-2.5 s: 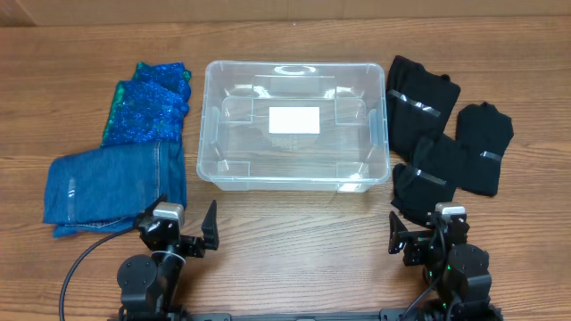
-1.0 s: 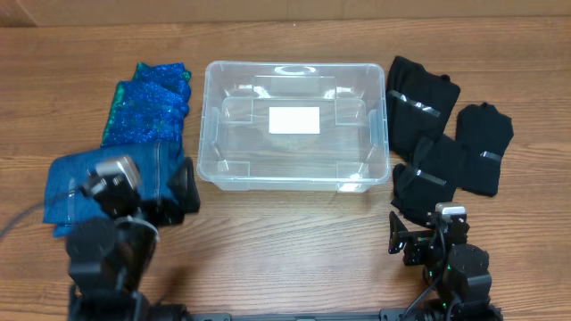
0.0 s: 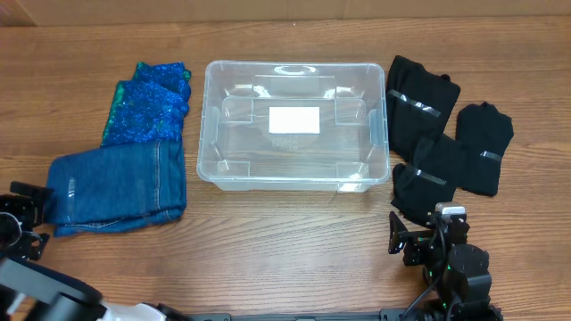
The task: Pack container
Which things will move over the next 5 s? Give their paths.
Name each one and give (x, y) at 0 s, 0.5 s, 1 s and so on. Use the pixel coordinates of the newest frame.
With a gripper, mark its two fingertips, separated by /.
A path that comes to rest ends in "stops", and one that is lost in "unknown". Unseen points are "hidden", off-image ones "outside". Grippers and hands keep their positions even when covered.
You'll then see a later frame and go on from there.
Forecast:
folded blue jeans: (116, 187) (120, 185) (144, 181) (107, 106) (247, 60) (313, 109) (317, 129) (308, 132) (299, 136) stops
blue sequin garment: (147, 111) (147, 111) (162, 109) (162, 109) (162, 109) (162, 109) (162, 109) (162, 109) (162, 109) (170, 110) (201, 117)
left gripper: (52, 192)/(48, 237) (79, 183)/(64, 212) (98, 177)/(95, 183) (62, 96)/(60, 106) (208, 29)/(207, 42) (289, 78)/(283, 87) (281, 96)/(274, 109) (214, 96)/(210, 121) (147, 96)/(147, 133) (154, 112)/(153, 126) (192, 116)/(188, 123)

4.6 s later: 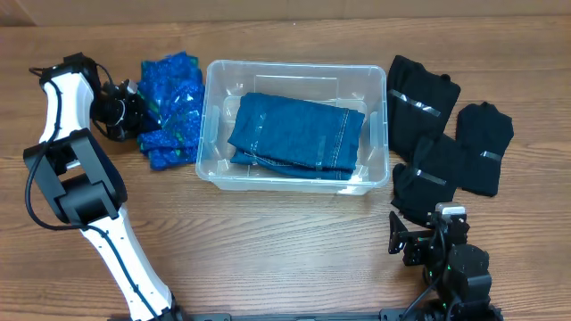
blue sequin garment: (171, 111) (208, 118) (246, 125) (283, 133) (267, 128) (264, 127) (261, 126) (258, 124) stops
left gripper: (159, 116)/(158, 123) (200, 116)/(196, 123) (242, 116)/(234, 123) (284, 116)/(272, 123) (223, 103)/(215, 117) (232, 86)/(229, 115) (228, 69)/(228, 98) (216, 53)/(219, 79) (203, 37)/(211, 59) (153, 63)/(176, 78) (102, 89)/(141, 97)
right gripper: (392, 212)/(441, 210) (392, 212)/(441, 210) (392, 212)/(441, 210) (392, 212)/(441, 210) (392, 212)/(441, 210) (393, 210)/(442, 208) (392, 209)/(439, 206) (391, 209)/(436, 204) (389, 209)/(432, 202) (408, 199)/(435, 183) (427, 189)/(438, 164)

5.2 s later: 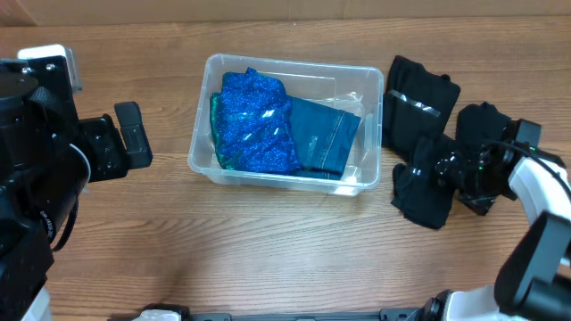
small black taped garment: (428, 180) (422, 180) (417, 153) (382, 126) (338, 123) (331, 127) stops
small black taped garment: (482, 149) (482, 149) (482, 149) (482, 149) (482, 149) (482, 149) (481, 149) (479, 148) (476, 144) (370, 119) (322, 113)
right gripper: (434, 185)/(439, 157) (426, 174)/(429, 162) (419, 156)/(422, 148) (384, 137)/(386, 130) (371, 128)/(369, 105) (460, 146)/(455, 109) (502, 159)/(499, 129) (488, 160)/(488, 144) (484, 145)/(484, 137) (378, 119)/(379, 112) (358, 110)/(363, 98)

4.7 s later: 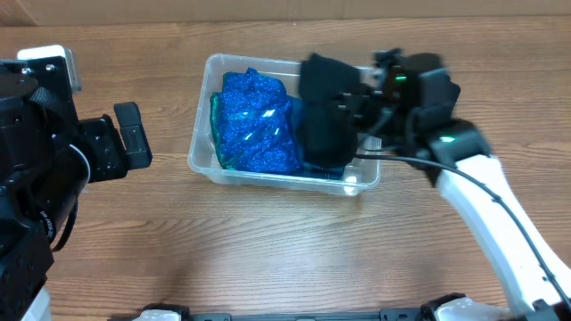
small black taped garment: (328, 109) (317, 116) (306, 122) (299, 127) (299, 127) (299, 127) hidden hidden hidden hidden hidden
large black taped garment: (418, 109) (418, 109) (418, 109) (418, 108) (407, 107) (362, 103) (334, 109) (316, 124) (312, 127) stops
right gripper: (335, 109)/(337, 102) (374, 111)/(380, 95) (412, 113)/(424, 89) (432, 116)/(443, 94) (416, 117)/(419, 109) (366, 106)/(368, 97) (344, 111)/(345, 97) (340, 125)/(342, 105) (358, 150)/(353, 120) (397, 168)/(399, 134) (467, 158)/(537, 164)

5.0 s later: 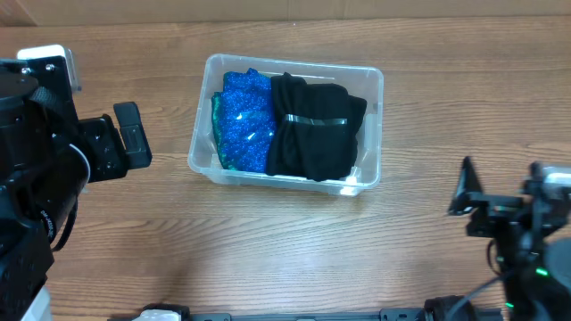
left gripper: (82, 100)/(127, 104) (82, 100)/(127, 104) (82, 100)/(127, 104) (82, 100)/(127, 104) (82, 100)/(127, 104) (76, 96)/(135, 100) (92, 137)/(181, 142) (147, 191)/(202, 194) (161, 202)/(211, 204) stops
right gripper: (467, 158)/(537, 164) (425, 188)/(481, 192) (409, 200)/(458, 201) stops

